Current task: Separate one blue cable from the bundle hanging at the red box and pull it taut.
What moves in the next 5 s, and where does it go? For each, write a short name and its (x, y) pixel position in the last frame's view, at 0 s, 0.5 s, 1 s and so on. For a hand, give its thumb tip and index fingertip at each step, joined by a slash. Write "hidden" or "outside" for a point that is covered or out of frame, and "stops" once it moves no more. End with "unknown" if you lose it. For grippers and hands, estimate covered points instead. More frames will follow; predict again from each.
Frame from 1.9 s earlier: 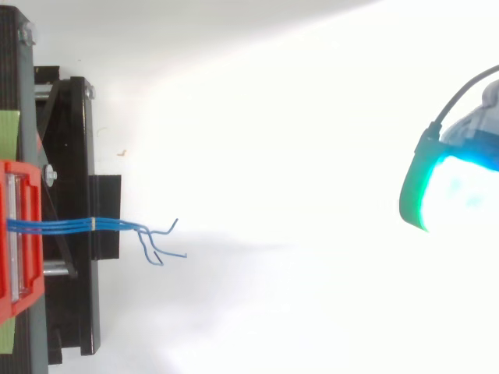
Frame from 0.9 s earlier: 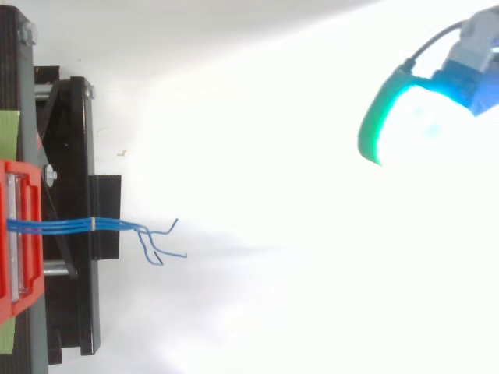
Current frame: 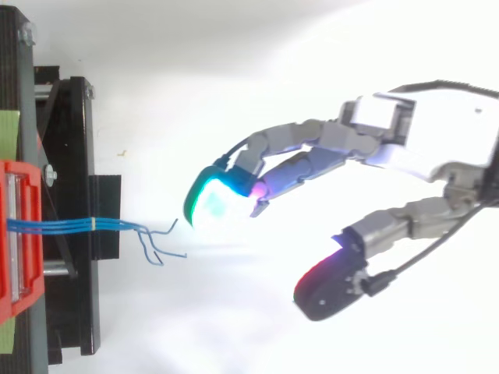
blue cable: (95, 221) (95, 221) (95, 221) (95, 221) (95, 222) (96, 223) (99, 224) (100, 224) (103, 231) (115, 244) (121, 244)
blue cable: (100, 226) (100, 226) (100, 226) (100, 226) (100, 226) (101, 227) (105, 228) (108, 228) (109, 236) (120, 249) (125, 250)
blue cable: (95, 229) (95, 229) (95, 229) (95, 229) (95, 229) (96, 231) (100, 232) (102, 232) (104, 239) (115, 253) (120, 253)
robot hand with glowing fingertips: (296, 304)/(201, 231) (234, 276)/(169, 224) (210, 265)/(153, 215) (165, 263)/(117, 216) (145, 275)/(98, 232) (140, 277)/(90, 247) (123, 272)/(82, 254) (112, 268)/(84, 256) (119, 282)/(92, 266) (130, 297)/(105, 280) (135, 292)/(114, 280)

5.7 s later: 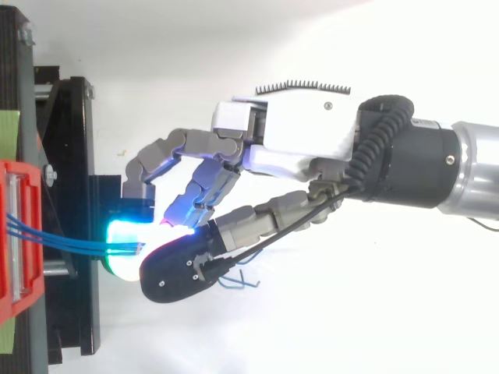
blue cable: (129, 245) (125, 250) (123, 254) (125, 255) (127, 256) (129, 257) (130, 257) (131, 256) (131, 255) (130, 253) (127, 245)
blue cable: (131, 250) (126, 256) (125, 260) (126, 261) (127, 261) (128, 261) (128, 261) (130, 261) (131, 261) (128, 260) (123, 255)
blue cable: (126, 254) (121, 259) (120, 264) (121, 265) (122, 266) (122, 267) (123, 267) (124, 268) (125, 268) (122, 269) (119, 268)
robot hand with glowing fingertips: (141, 286)/(127, 280) (143, 293)/(126, 286) (151, 309)/(127, 291) (155, 312)/(130, 292) (151, 305)/(135, 292) (152, 304)/(139, 292) (166, 325)/(142, 294) (164, 323)/(144, 293) (160, 314)/(146, 293) (155, 300)/(147, 291) (163, 300)/(152, 284)

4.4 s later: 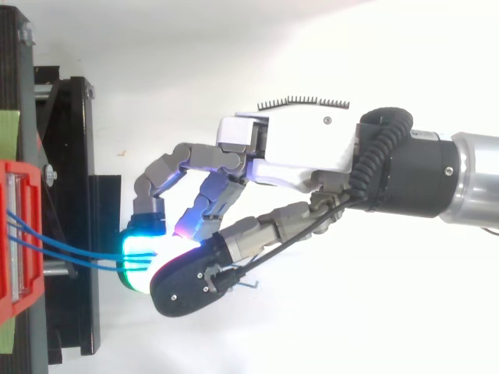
blue cable: (130, 255) (127, 245) (128, 243) (128, 244) (127, 245) (127, 246) (126, 246) (127, 246) (126, 241) stops
blue cable: (129, 261) (123, 256) (123, 255) (122, 256) (121, 257) (120, 257) (119, 257) (118, 259) (111, 258) (104, 260) (96, 265)
blue cable: (123, 269) (119, 268) (119, 267) (117, 269) (115, 270) (114, 271) (114, 270) (113, 272) (107, 270) (100, 273) (93, 274)
robot hand with glowing fingertips: (153, 301)/(146, 293) (161, 298)/(152, 284) (167, 308)/(149, 283) (165, 306)/(149, 284) (160, 300)/(149, 285) (155, 293)/(148, 285) (151, 285)/(148, 286) (152, 289)/(147, 285) (163, 299)/(145, 280) (171, 308)/(147, 276) (168, 300)/(150, 278)

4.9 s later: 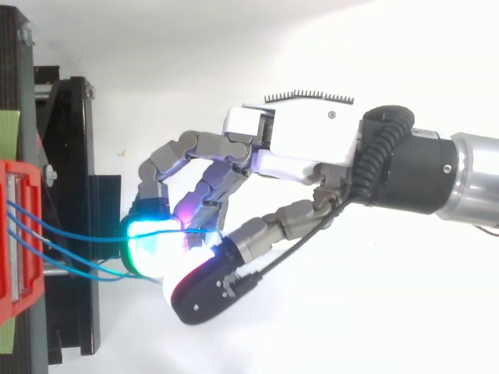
blue cable: (126, 238) (129, 242) (131, 225) (138, 220) (145, 215) (152, 210) (149, 219) stops
blue cable: (97, 266) (89, 263) (79, 258) (78, 258) (77, 257) (76, 257) (76, 257) (76, 257) (76, 257) (75, 256) (74, 253)
blue cable: (94, 277) (90, 266) (89, 263) stops
robot hand with glowing fingertips: (172, 311)/(150, 277) (151, 257)/(149, 280) (152, 227)/(149, 257) (153, 220)/(148, 247) (154, 214)/(147, 237) (154, 207)/(146, 227) (155, 226)/(150, 241) (155, 233)/(153, 245) (157, 229)/(155, 239) (159, 232)/(158, 238) (162, 237)/(164, 240)

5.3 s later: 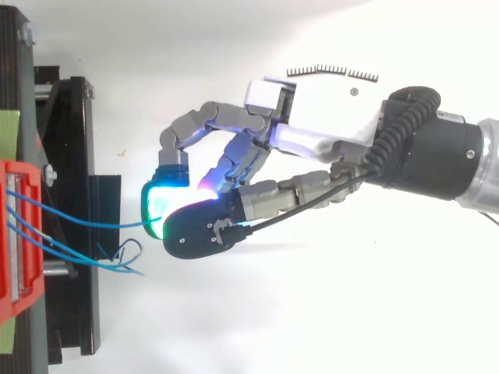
blue cable: (150, 221) (150, 221) (150, 221) (150, 221) (150, 221) (157, 230) (162, 249) (173, 250) (193, 238) (208, 228) (208, 228)
robot hand with glowing fingertips: (164, 240)/(168, 241) (164, 240)/(168, 241) (164, 240)/(168, 241) (164, 240)/(168, 241) (164, 240)/(168, 241) (175, 250)/(182, 249) (186, 272)/(192, 267) (214, 274)/(215, 270) (259, 262)/(253, 259) (294, 252)/(283, 251) (294, 252)/(283, 251)

